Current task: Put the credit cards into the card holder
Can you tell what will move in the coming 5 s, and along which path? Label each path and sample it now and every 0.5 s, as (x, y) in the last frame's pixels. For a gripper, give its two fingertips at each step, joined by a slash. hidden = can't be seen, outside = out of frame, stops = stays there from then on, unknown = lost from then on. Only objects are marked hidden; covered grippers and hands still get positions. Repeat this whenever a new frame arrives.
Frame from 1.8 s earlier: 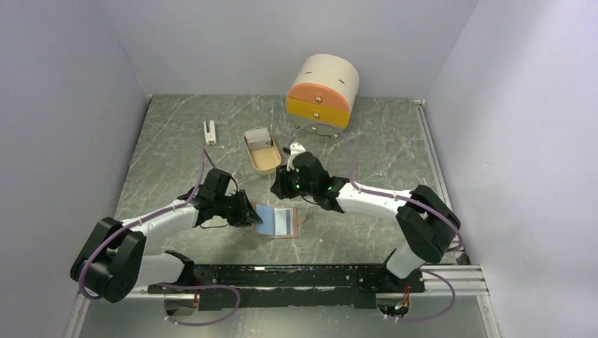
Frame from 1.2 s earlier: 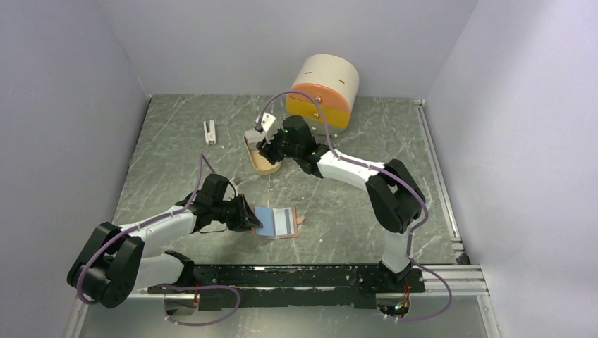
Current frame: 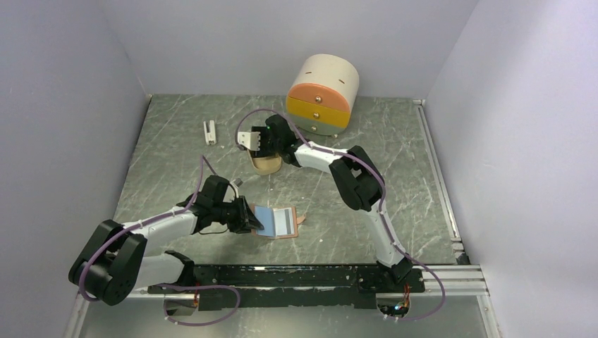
silver credit card: hidden hidden hidden hidden hidden hidden hidden hidden (267, 167) (277, 196) (283, 215)
robot's right gripper: (261, 146)/(262, 133) (261, 143)/(262, 133) (262, 142)/(263, 133) (263, 141)/(264, 133) (264, 140)/(264, 134) (263, 138)/(264, 133) (263, 134)/(263, 133) (268, 145)/(268, 145) (268, 159)/(268, 159) (286, 202)/(286, 202) (286, 214)/(286, 214)

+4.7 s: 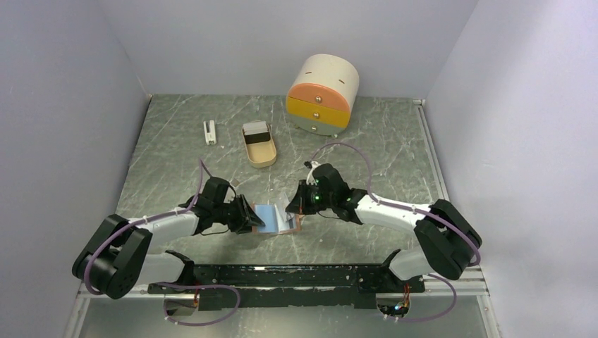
silver credit card: (283, 216) (283, 215) (281, 215) (279, 215) (278, 216) (278, 217) (277, 217) (276, 217) (274, 220) stops
robot's right gripper: (287, 209)/(287, 209) (286, 217)/(286, 217) (280, 219)/(280, 219) (279, 220)/(279, 220) (280, 220)/(280, 220) (279, 219)/(279, 219) (278, 220)/(278, 220) (280, 217)/(288, 219) (276, 219)/(282, 220) (271, 220)/(278, 221) (268, 217)/(276, 218)

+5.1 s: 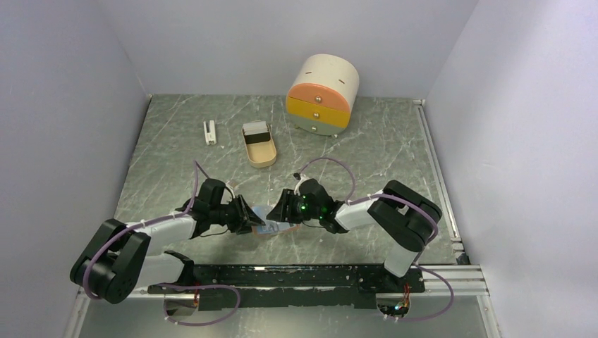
robot's right gripper: (267, 217)/(275, 218) (262, 216)/(268, 217) (262, 211)/(268, 212) (261, 158)/(270, 153) (261, 149)/(268, 137) (253, 138)/(257, 124) (257, 139)/(258, 125) (257, 138)/(258, 126) (257, 136)/(258, 127) (260, 134)/(261, 130) (264, 140)/(264, 140)

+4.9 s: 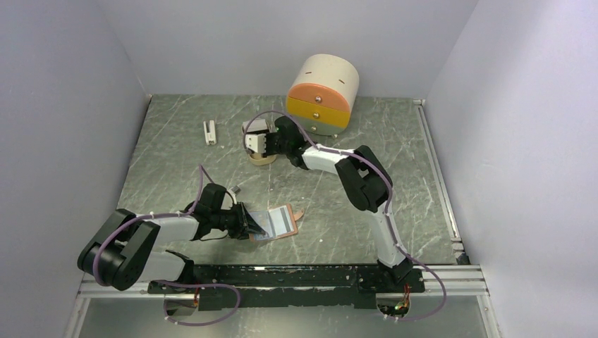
black credit card: (257, 135) (258, 135) hidden (259, 137) (277, 141) (280, 191) (282, 204) (283, 214) (281, 215) (279, 216) (284, 209)
robot's left gripper: (262, 234)/(264, 232) (262, 233)/(264, 231) (261, 234)/(264, 231) (261, 234)/(263, 232) (263, 228)/(265, 226) (260, 230)/(265, 225) (259, 226)/(261, 224) (260, 223)/(263, 221) (263, 220)/(263, 219) stops
robot's right gripper: (264, 139)/(264, 139) (264, 140)/(264, 139) (263, 138)/(263, 138) (267, 133)/(267, 133) (279, 141)/(279, 141) (283, 193)/(283, 193) (284, 206)/(284, 206) (285, 216)/(285, 216) (283, 217)/(283, 217) (281, 217)/(282, 217) (287, 215)/(287, 215)

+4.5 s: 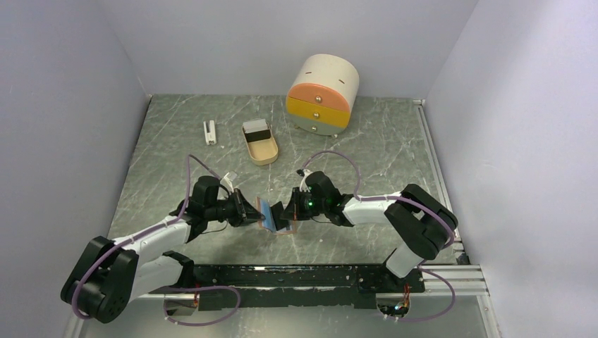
black credit card: (279, 216) (284, 209) (289, 201) (284, 206) (278, 214) stops
robot's left gripper: (264, 217)/(264, 216) (263, 217)/(263, 217) (260, 219)/(262, 218) (257, 222)/(259, 220) (256, 224)/(257, 223) stops
robot's right gripper: (281, 216)/(281, 216) (289, 213)/(289, 213) (296, 198)/(296, 198) (287, 212)/(287, 212) (280, 215)/(280, 215) (280, 218)/(280, 218) (281, 217)/(281, 217) (280, 215)/(280, 215) (281, 219)/(281, 219) (278, 218)/(278, 218) (279, 213)/(279, 213)

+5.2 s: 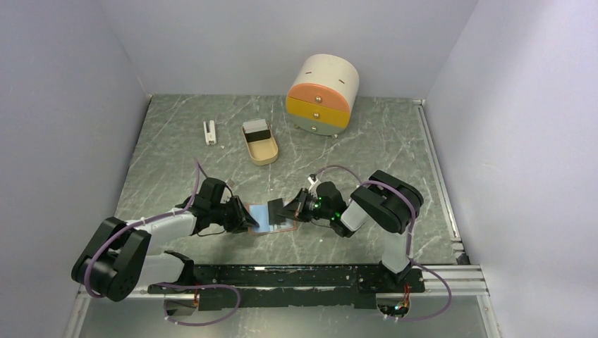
robot's left gripper: (255, 227)/(258, 225) (255, 227)/(259, 224) (256, 227)/(260, 224) (263, 227)/(265, 226) (270, 229)/(274, 225) (254, 228)/(257, 225) (251, 228)/(251, 228) stops

